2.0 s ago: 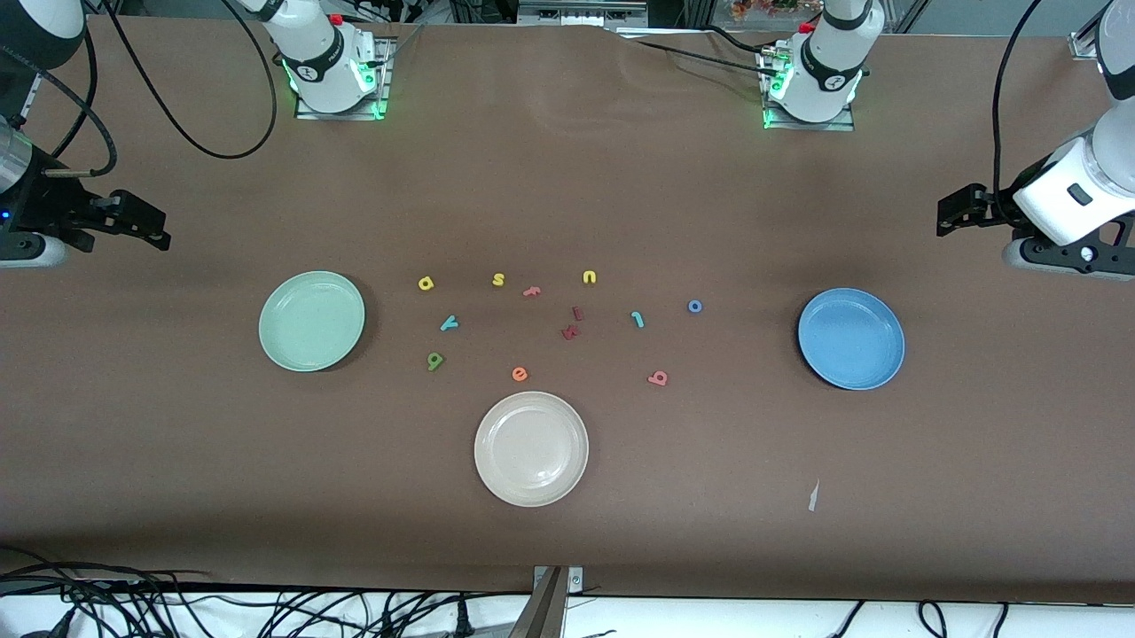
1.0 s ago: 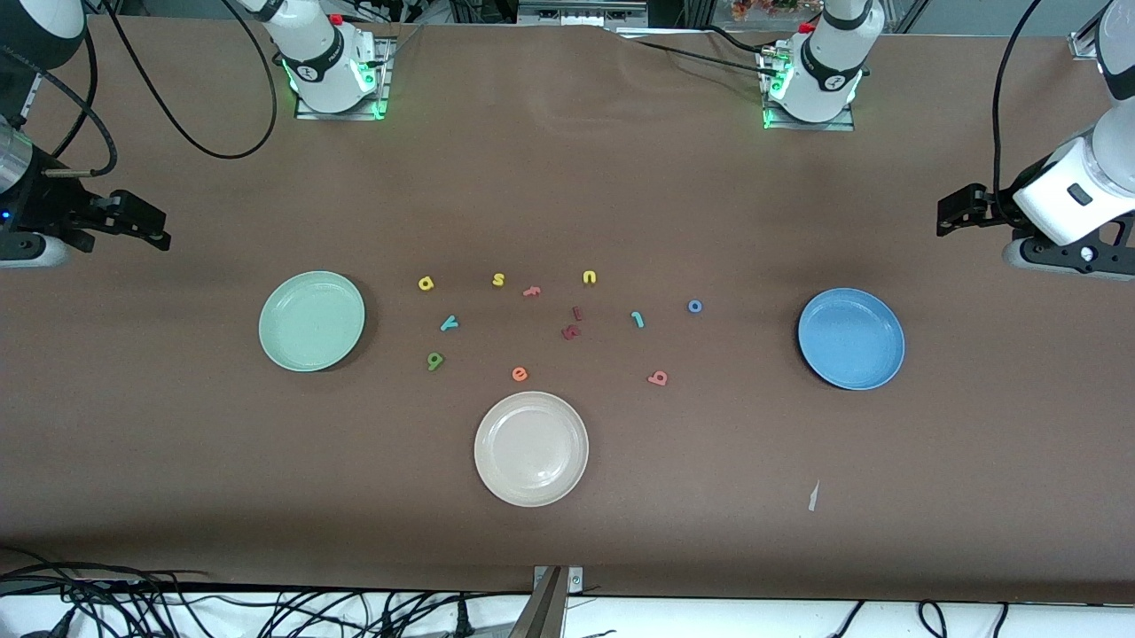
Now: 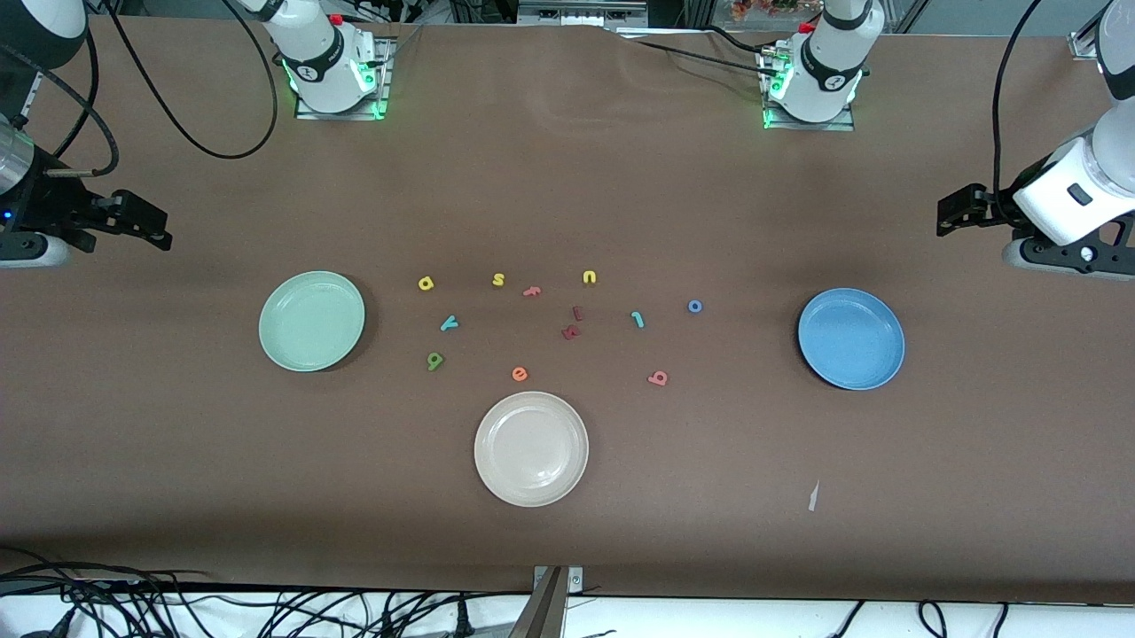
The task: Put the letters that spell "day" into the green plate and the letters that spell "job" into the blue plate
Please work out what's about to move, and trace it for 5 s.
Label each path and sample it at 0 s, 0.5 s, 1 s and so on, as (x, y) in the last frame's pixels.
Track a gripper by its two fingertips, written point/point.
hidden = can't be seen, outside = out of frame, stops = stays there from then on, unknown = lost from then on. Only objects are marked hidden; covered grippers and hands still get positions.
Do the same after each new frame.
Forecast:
robot's right gripper: (96, 246)/(166, 244) (126, 255)/(195, 250) (133, 257)/(201, 252) (147, 252)/(214, 245) (167, 243)/(233, 234) (178, 235)/(243, 225) (174, 234)/(239, 225) (180, 235)/(243, 227) (191, 232)/(251, 230) (186, 233)/(246, 234) (260, 251)/(313, 270)

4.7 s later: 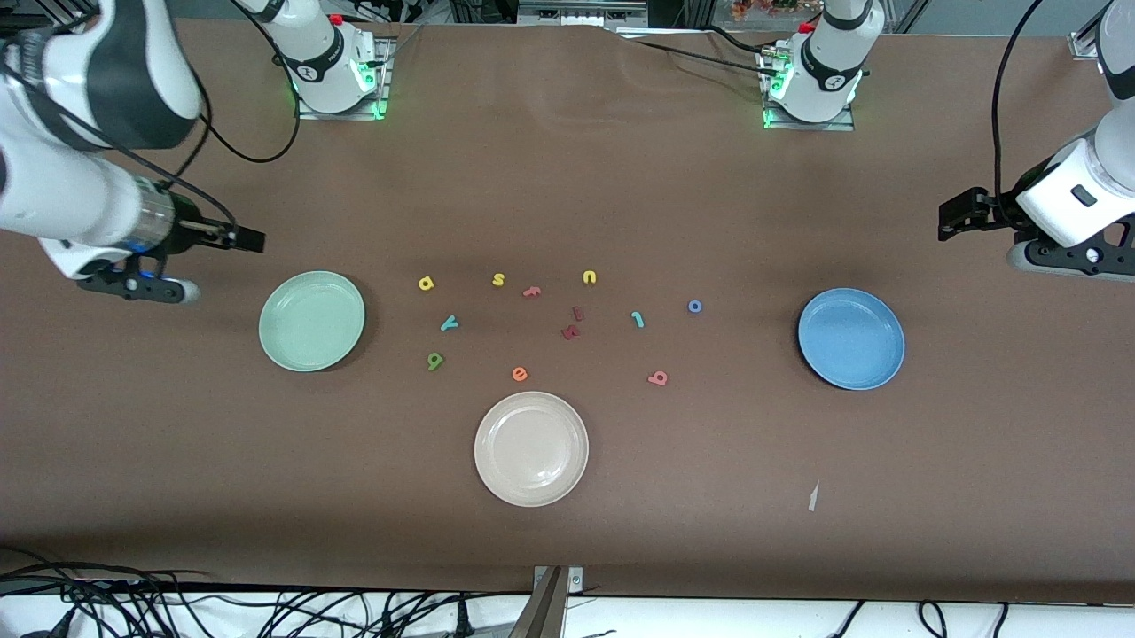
robot's left gripper: (942, 233)/(1012, 240) (943, 233)/(1013, 240) (846, 274)/(907, 280) (725, 313)/(778, 314) (677, 313)/(722, 312) (669, 301)/(711, 300) (674, 304)/(708, 303) (682, 306)/(699, 306) (690, 305)/(703, 305) (728, 315)/(743, 315) (821, 325)/(835, 330)
robot's right gripper: (199, 235)/(258, 245) (300, 267)/(346, 291) (378, 290)/(407, 323) (434, 317)/(454, 345) (443, 314)/(461, 338) (448, 323)/(455, 332) (415, 321)/(422, 331) (342, 309)/(353, 317) (312, 300)/(328, 311) (346, 307)/(383, 338) (398, 345)/(428, 374)

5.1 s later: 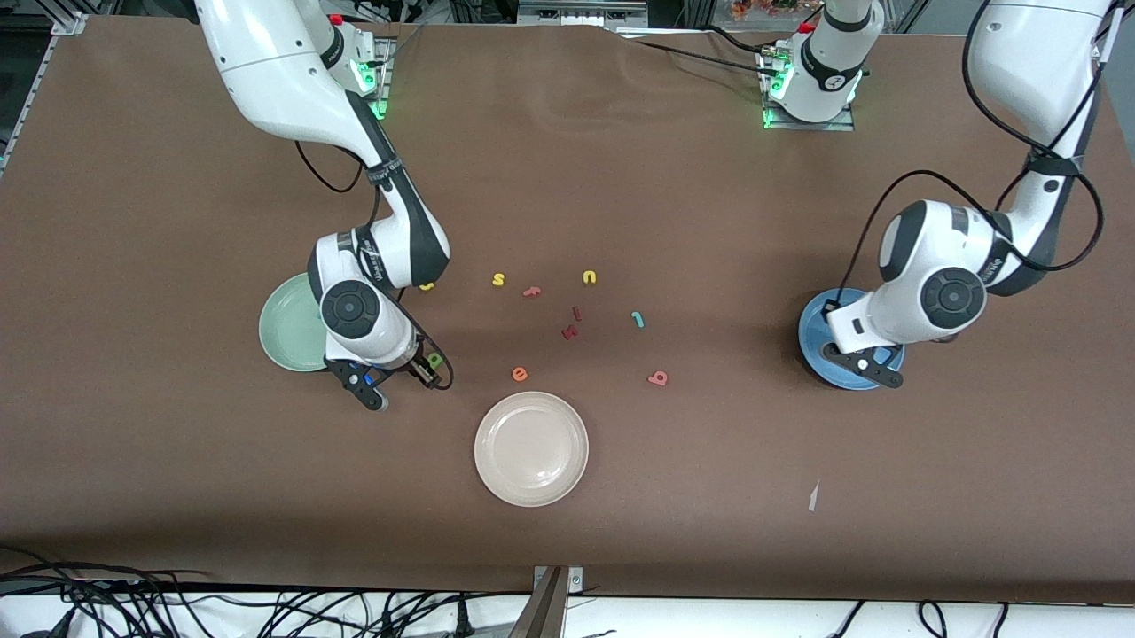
green letter: (434, 362) hidden hidden hidden hidden hidden hidden (319, 296) stops
robot's left gripper: (834, 325)/(848, 332) (825, 326)/(860, 343) (725, 313)/(772, 318) (654, 306)/(699, 298) (627, 300)/(667, 288) (619, 317)/(652, 305) (623, 324)/(649, 314) (632, 321)/(640, 318) (646, 321)/(650, 320) (734, 335)/(740, 335) (823, 338)/(828, 339)
robot's right gripper: (403, 351)/(429, 377) (421, 352)/(445, 374) (430, 362)/(439, 370) (386, 342)/(398, 351) (318, 311)/(330, 318) (303, 294)/(320, 303) (325, 279)/(362, 305) (385, 281)/(412, 308) (402, 275)/(425, 300) (412, 280)/(428, 296) (418, 285)/(426, 293)

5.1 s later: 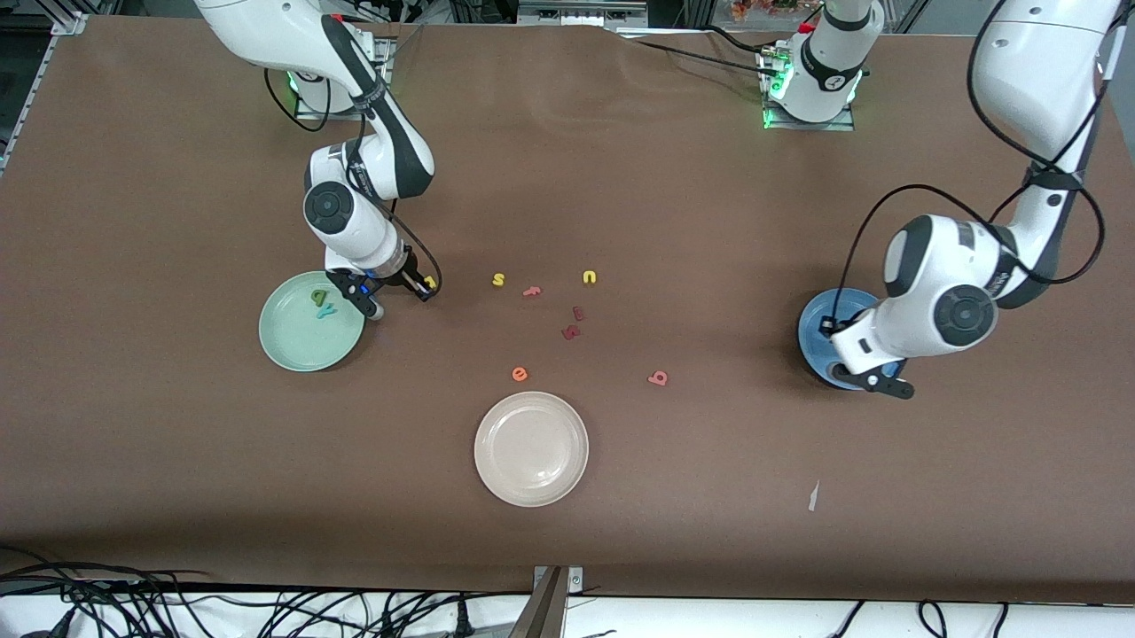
yellow letter a: (429, 282) hidden (307, 324) stops
robot's left gripper: (835, 337)/(841, 339) (834, 330)/(854, 337) (755, 339)/(803, 339) (664, 350)/(710, 339) (649, 371)/(693, 358) (644, 382)/(684, 367) (639, 380)/(674, 366) (644, 382)/(668, 372) (647, 382)/(664, 375) (667, 383)/(684, 377) (760, 359)/(780, 357)
robot's right gripper: (418, 286)/(425, 293) (330, 298)/(340, 304) (288, 298)/(317, 308) (262, 275)/(310, 286) (129, 262)/(191, 264) (75, 261)/(142, 259) (85, 237)/(154, 234) (91, 233)/(160, 230) (90, 228)/(159, 226) (75, 232)/(144, 231) (104, 286)/(171, 283)

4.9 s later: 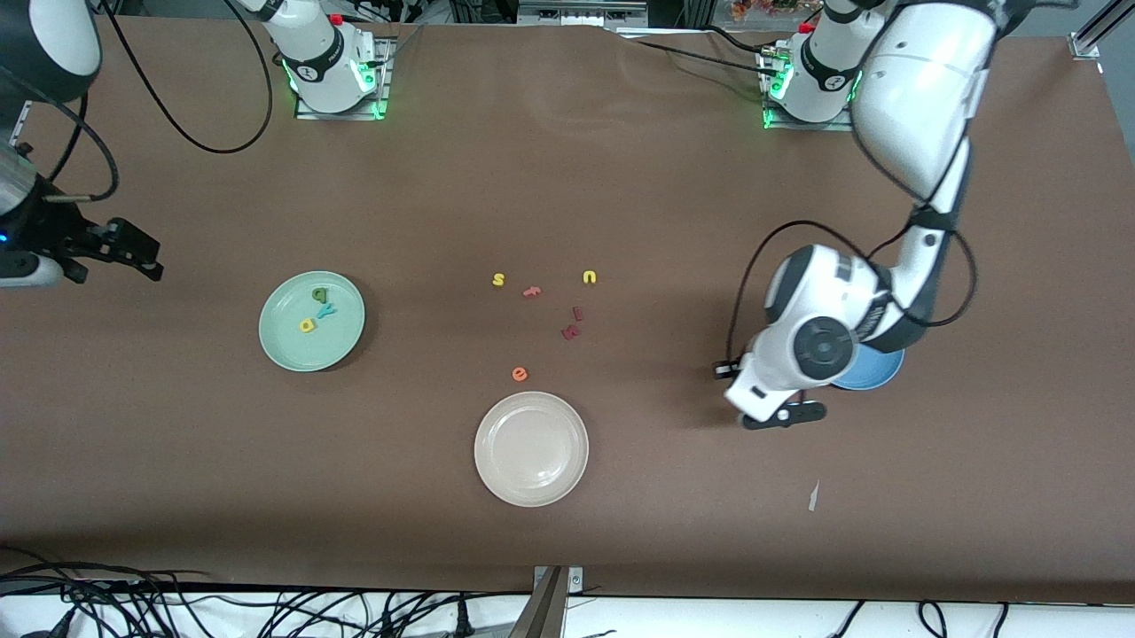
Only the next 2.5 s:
robot's left gripper: (733, 368)/(752, 365) (804, 341)/(823, 341) (825, 326)/(846, 328) (847, 320)/(898, 326) (880, 305)/(938, 309) (902, 265)/(967, 270)
robot's right gripper: (89, 278)/(158, 276) (128, 295)/(193, 290) (103, 251)/(167, 248) (65, 253)/(135, 253) (55, 237)/(122, 238) (62, 239)/(132, 238)

